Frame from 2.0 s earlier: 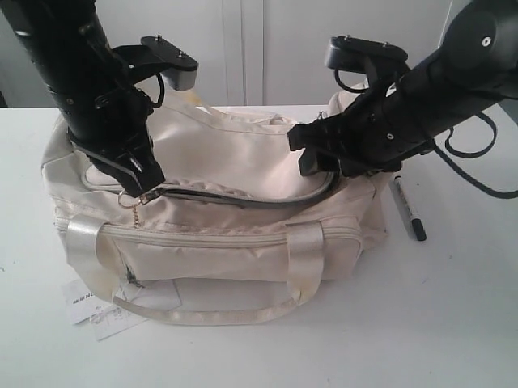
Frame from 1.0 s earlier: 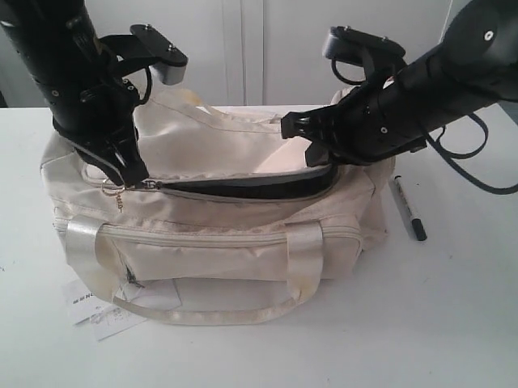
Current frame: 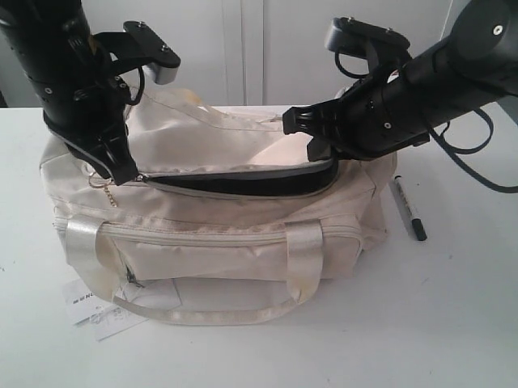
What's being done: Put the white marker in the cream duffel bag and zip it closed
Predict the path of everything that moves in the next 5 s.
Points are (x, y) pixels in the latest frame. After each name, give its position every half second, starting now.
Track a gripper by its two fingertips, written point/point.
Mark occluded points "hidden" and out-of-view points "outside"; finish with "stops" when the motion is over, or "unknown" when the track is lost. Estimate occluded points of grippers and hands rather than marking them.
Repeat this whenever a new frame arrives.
left gripper: (108, 179)/(116, 178) (100, 175)/(108, 175) (76, 183)/(84, 181) (61, 179)/(70, 177) (53, 176)/(62, 174) (44, 174)/(52, 171) (40, 170)/(48, 168) (41, 162)/(49, 160) (40, 156)/(48, 154) (41, 151)/(49, 149) (37, 149)/(54, 145)
right gripper: (311, 160)/(319, 159) (312, 160)/(320, 159) (312, 160)/(320, 159) (312, 160)/(320, 159) (312, 160)/(320, 159) (312, 160)/(320, 159) (312, 160)/(320, 159) (312, 160)/(320, 159) (311, 160)/(319, 159) (312, 162)/(321, 161) (317, 165)/(332, 163)

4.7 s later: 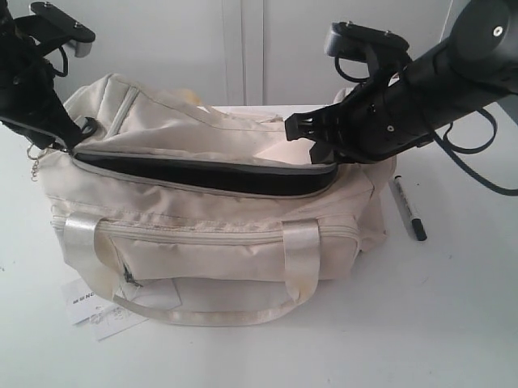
left gripper: (43, 149)/(51, 146) (32, 149)/(56, 143) (39, 164)/(58, 151) (59, 173)/(84, 172) (61, 215)/(90, 202) (45, 202)/(70, 179) (38, 245)/(60, 217) (42, 244)/(65, 212) (46, 242)/(71, 206) (57, 229)/(72, 209) (64, 220)/(71, 212)
right gripper: (313, 163)/(323, 162) (319, 167)/(337, 164) (321, 170)/(346, 167) (316, 183)/(345, 177) (230, 158)/(261, 150) (151, 183)/(189, 173) (153, 209)/(185, 192) (151, 198)/(178, 182) (149, 187)/(171, 172) (147, 170)/(163, 153) (136, 118)/(145, 100)

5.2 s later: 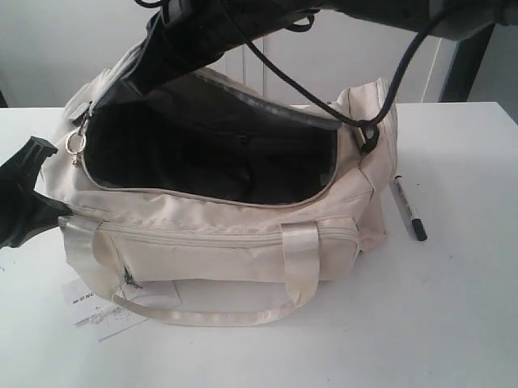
cream duffel bag: (215, 181) (215, 174) (216, 168) (215, 171) (215, 174) (215, 176) stops
left gripper: (64, 220)/(71, 212) (64, 220)/(71, 211) (58, 221)/(69, 206) (35, 199)/(50, 173) (29, 177)/(47, 133) (59, 154)/(82, 84) (93, 130)/(111, 55) (107, 131)/(115, 52) (115, 132)/(117, 53) (115, 135)/(117, 58) (115, 137)/(117, 59)
right gripper: (129, 89)/(136, 71) (131, 66)/(137, 48) (133, 47)/(138, 29) (136, 57)/(141, 38) (139, 69)/(144, 50) (139, 75)/(144, 57) (139, 75)/(144, 54) (138, 75)/(145, 48) (160, 74)/(175, 61) (248, 60)/(275, 76) (374, 90)/(403, 100)

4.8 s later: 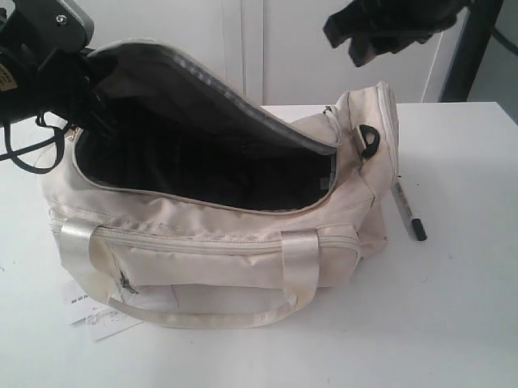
white marker: (410, 208) (410, 208) (410, 208) (410, 208) (410, 208) (416, 199) (432, 178) (450, 151) (451, 105) (359, 89) (279, 100)
right gripper: (332, 42)/(359, 63) (438, 162)/(470, 155) (425, 192)/(460, 188) (411, 213)/(448, 209) (403, 211)/(434, 209) (410, 209)/(434, 207) (431, 193)/(448, 192) (454, 173)/(466, 171) (462, 137)/(474, 135) (376, 130)/(387, 123) (299, 136)/(309, 123)

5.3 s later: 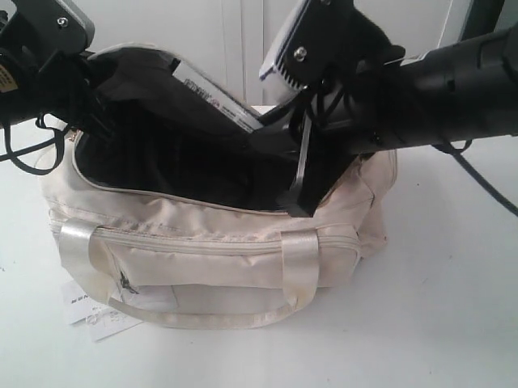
cream duffel bag: (214, 180) (214, 180) (214, 180) (214, 180) (213, 183) (208, 196) (207, 200) stops
left gripper: (113, 138)/(117, 61) (114, 138)/(117, 61) (114, 138)/(117, 61) (116, 136)/(115, 63) (118, 135)/(110, 76) (107, 144)/(98, 115) (87, 137)/(96, 123) outside outside outside outside
right gripper: (253, 140)/(261, 124) (247, 160)/(265, 148) (241, 180)/(269, 172) (240, 183)/(261, 171) (251, 172)/(246, 147) (275, 199)/(267, 169) (256, 204)/(255, 182) (160, 175)/(193, 181) (70, 183)/(101, 175) (2, 193)/(32, 172) (40, 209)/(66, 190)

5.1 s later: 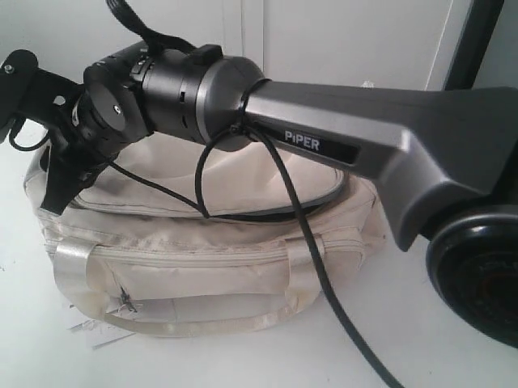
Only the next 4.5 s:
right gripper: (50, 213)/(74, 194) (53, 221)/(79, 198) (61, 238)/(79, 217) (66, 223)/(83, 205) (77, 220)/(87, 203) (94, 224)/(96, 205) (95, 209)/(103, 193) (81, 197)/(101, 182) (83, 204)/(96, 190) (78, 192)/(90, 179)

